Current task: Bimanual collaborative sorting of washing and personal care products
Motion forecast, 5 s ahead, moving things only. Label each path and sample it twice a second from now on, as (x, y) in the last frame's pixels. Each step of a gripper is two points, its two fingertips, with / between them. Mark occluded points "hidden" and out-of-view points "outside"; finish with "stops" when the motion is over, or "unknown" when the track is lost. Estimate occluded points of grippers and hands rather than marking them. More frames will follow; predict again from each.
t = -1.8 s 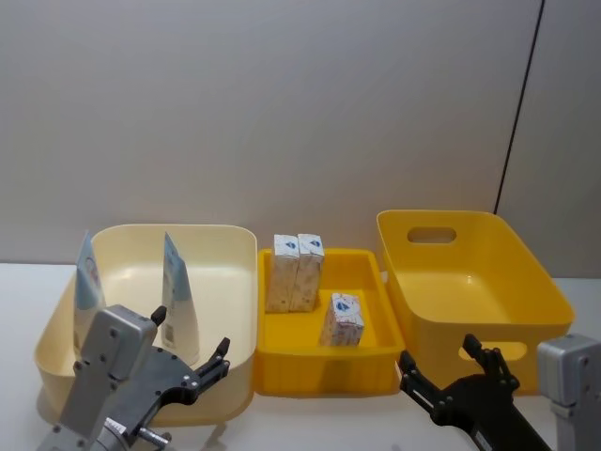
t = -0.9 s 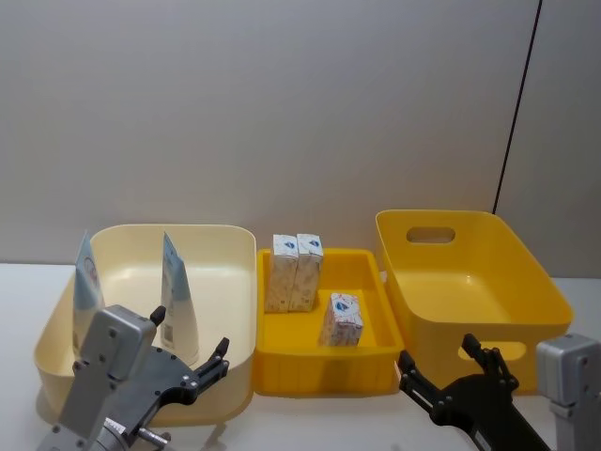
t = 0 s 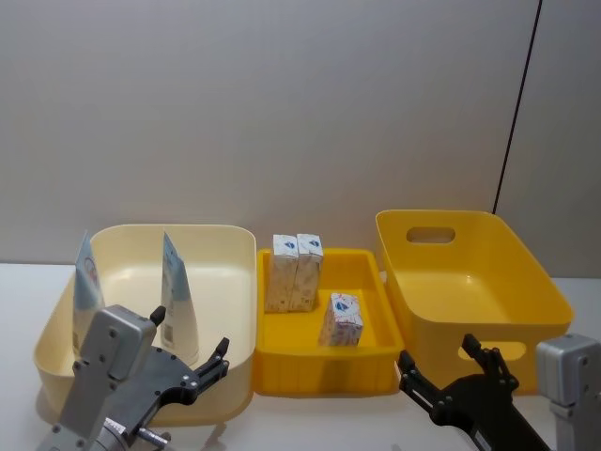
robot's right gripper: (404, 355)/(467, 337) (401, 354)/(463, 335) (383, 349)/(444, 330) (372, 330)/(433, 316) (352, 320)/(412, 308) (335, 322)/(395, 311) (322, 321)/(381, 311) (312, 319)/(370, 310) (305, 316)/(362, 309) (311, 314)/(349, 309) (319, 312)/(341, 310)

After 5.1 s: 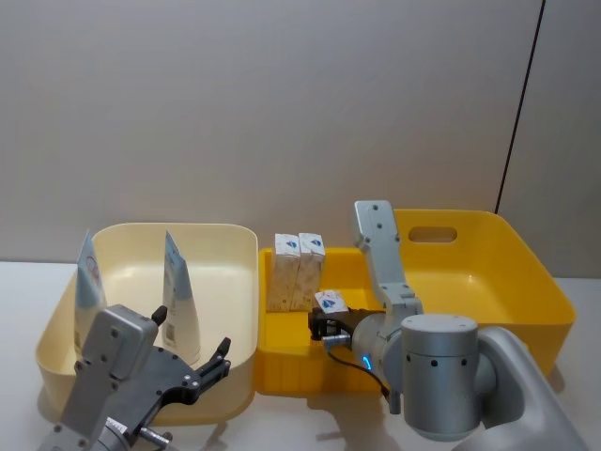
patterned tissue pack: (332, 326) (331, 324) (328, 296) (347, 233) (409, 184) (471, 186) (494, 219) (491, 295) (490, 313) stops
robot's left gripper: (163, 307)/(224, 339) (163, 307)/(224, 339) (163, 307)/(224, 339) (163, 308)/(224, 339) (163, 307)/(224, 339) (163, 308)/(224, 339) (163, 307)/(224, 339) (163, 307)/(224, 339) (164, 300)/(224, 331) (166, 286)/(224, 316) (161, 279)/(217, 307)
robot's right gripper: (319, 312)/(341, 310) (318, 312)/(340, 309) (315, 276)/(338, 273) (333, 206)/(357, 204) (396, 147)/(421, 145) (463, 161)/(488, 159) (485, 197)/(511, 196) (478, 209)/(530, 206) (474, 213)/(537, 210) stops

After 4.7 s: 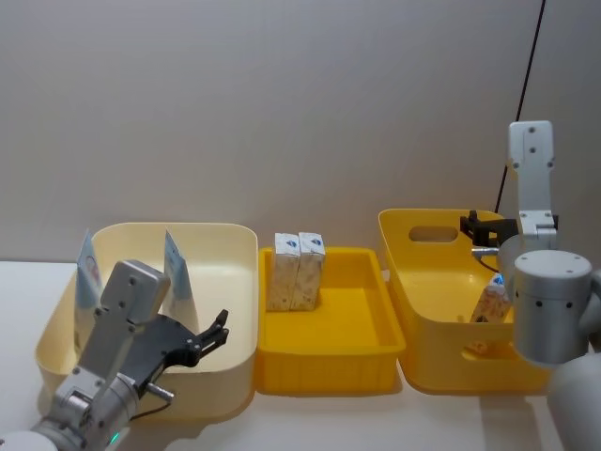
blue and white tube: (179, 305) (179, 305) (179, 305) (179, 305) (179, 305) (178, 300) (178, 299) (177, 299) (177, 299) (181, 283) (185, 263)
blue and white tube: (90, 303) (90, 303) (90, 303) (90, 303) (90, 303) (90, 303) (90, 303) (90, 303) (90, 303) (94, 295) (99, 285)
robot's left gripper: (164, 283)/(222, 312) (159, 278)/(215, 305) (157, 274)/(211, 301) (157, 272)/(208, 299) (160, 271)/(205, 296) (171, 276)/(193, 289) (173, 278)/(191, 288) (173, 278)/(190, 288) (173, 278)/(190, 288) (173, 276)/(190, 285) (184, 243)/(201, 253)

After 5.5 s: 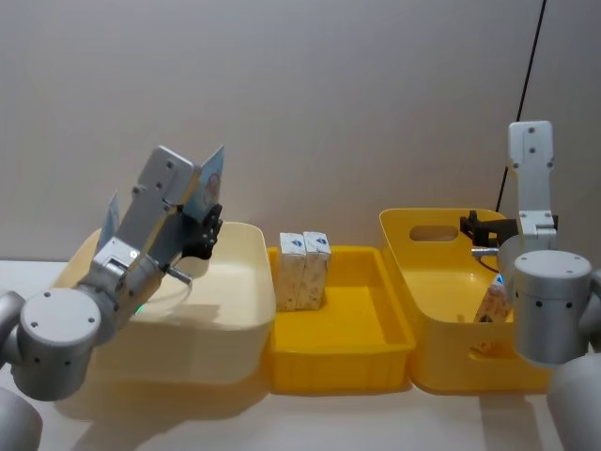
blue and white tube: (198, 214) (197, 202) (199, 195) (217, 165) (222, 161) (232, 160) (241, 157) (244, 157) (244, 158) (242, 160) (239, 163)
blue and white tube: (110, 260) (97, 325) (155, 371) (169, 367) stops
cream plastic bin: (167, 302) (152, 334) stops
robot's left gripper: (197, 192)/(215, 203) (194, 182)/(213, 192) (197, 172)/(216, 183) (215, 143)/(235, 154) (220, 139)/(240, 151) (229, 139)/(249, 151) (241, 135)/(261, 147) (243, 133)/(263, 145) (242, 136)/(262, 148) (241, 141)/(261, 153) (237, 143)/(257, 155)
robot's right gripper: (475, 215)/(537, 211) (475, 215)/(537, 211) (474, 214)/(536, 210) (451, 208)/(512, 201) (416, 209)/(475, 197) (380, 212)/(435, 192) (325, 219)/(376, 191) (273, 234)/(319, 199) (230, 223)/(272, 185) (217, 204)/(259, 165) (201, 208)/(238, 173)

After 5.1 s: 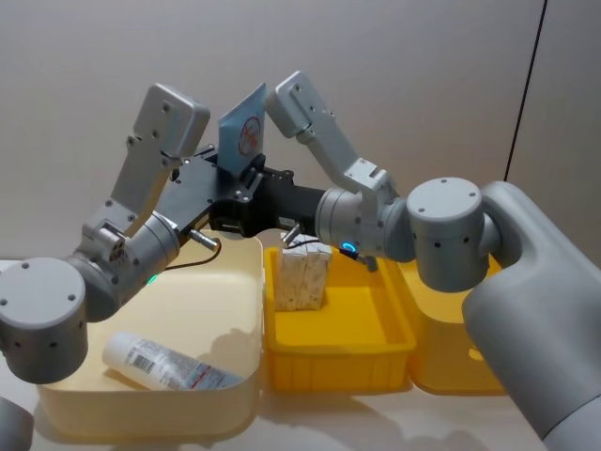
blue and white tube: (239, 163) (237, 166) (236, 166) (235, 166) (247, 167) (281, 169) (346, 178) (411, 187) (480, 198) (499, 197) (503, 208)
robot's left gripper: (237, 143)/(257, 155) (235, 143)/(255, 155) (235, 143)/(255, 155) (233, 140)/(261, 158) (220, 133)/(274, 165) stops
robot's right gripper: (201, 208)/(236, 175) (200, 206)/(227, 181) (200, 205)/(225, 182) (199, 206)/(224, 183) (207, 202)/(232, 180) (250, 198)/(277, 178) (315, 205)/(343, 185) (396, 210)/(426, 193) (463, 228)/(494, 212) (480, 233)/(509, 220) (473, 230)/(520, 211)

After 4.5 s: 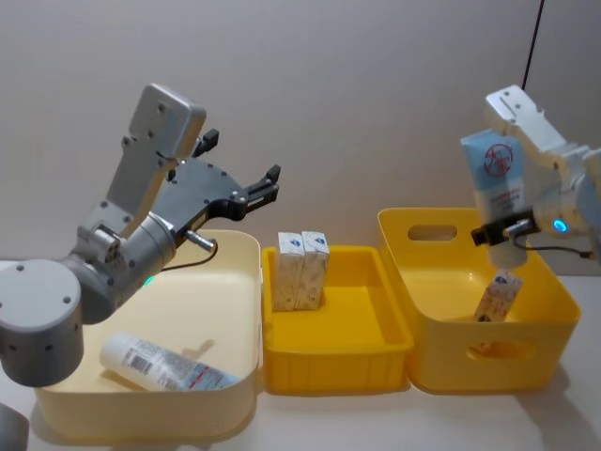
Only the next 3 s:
patterned tissue pack: (494, 312) (490, 313) (485, 315) (486, 315) (487, 315) (495, 316) (512, 318)
blue and white tube: (499, 197) (503, 208) (506, 220) (506, 219) (504, 215) (481, 232) (427, 282)
robot's right gripper: (480, 233)/(509, 220) (473, 230)/(520, 211) (474, 228)/(523, 208) (474, 227)/(523, 208) (474, 228)/(524, 210) (458, 217)/(510, 202) (445, 211)/(497, 197)

